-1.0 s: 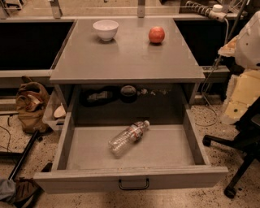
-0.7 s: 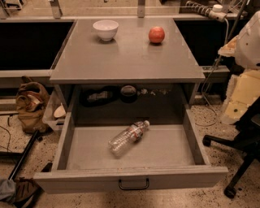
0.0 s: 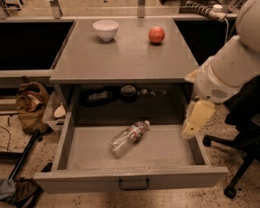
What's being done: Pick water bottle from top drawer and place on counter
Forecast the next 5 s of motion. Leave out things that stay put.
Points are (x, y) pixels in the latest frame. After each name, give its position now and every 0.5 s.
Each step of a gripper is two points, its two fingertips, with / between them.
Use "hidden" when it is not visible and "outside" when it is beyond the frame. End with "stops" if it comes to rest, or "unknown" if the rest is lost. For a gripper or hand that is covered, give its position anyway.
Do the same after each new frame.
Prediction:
robot gripper with yellow fingers: (186, 136)/(186, 78) (168, 141)/(166, 86) (168, 140)/(167, 84) (155, 147)/(148, 92) (135, 154)/(125, 100) (122, 154)/(113, 104) (117, 154)/(109, 106) (119, 154)/(109, 108) (121, 154)/(110, 110) (123, 156)/(111, 113) (123, 155)/(112, 119)

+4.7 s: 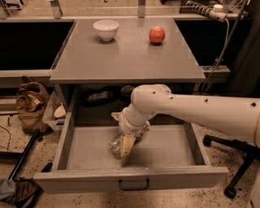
clear plastic water bottle: (128, 138) (128, 138) (129, 136) (131, 129) (134, 110) (130, 94) (131, 76) (134, 57) (135, 40) (123, 46) (116, 53)
robot gripper with yellow fingers: (124, 156)/(112, 115) (122, 154)/(113, 121) (122, 149)/(115, 124) (122, 140)/(117, 122) (122, 123)/(117, 103) (118, 107)/(113, 87) (120, 89)/(114, 68) (123, 69)/(117, 49) (124, 51)/(119, 33) (114, 56)/(109, 39) (107, 62)/(102, 45)

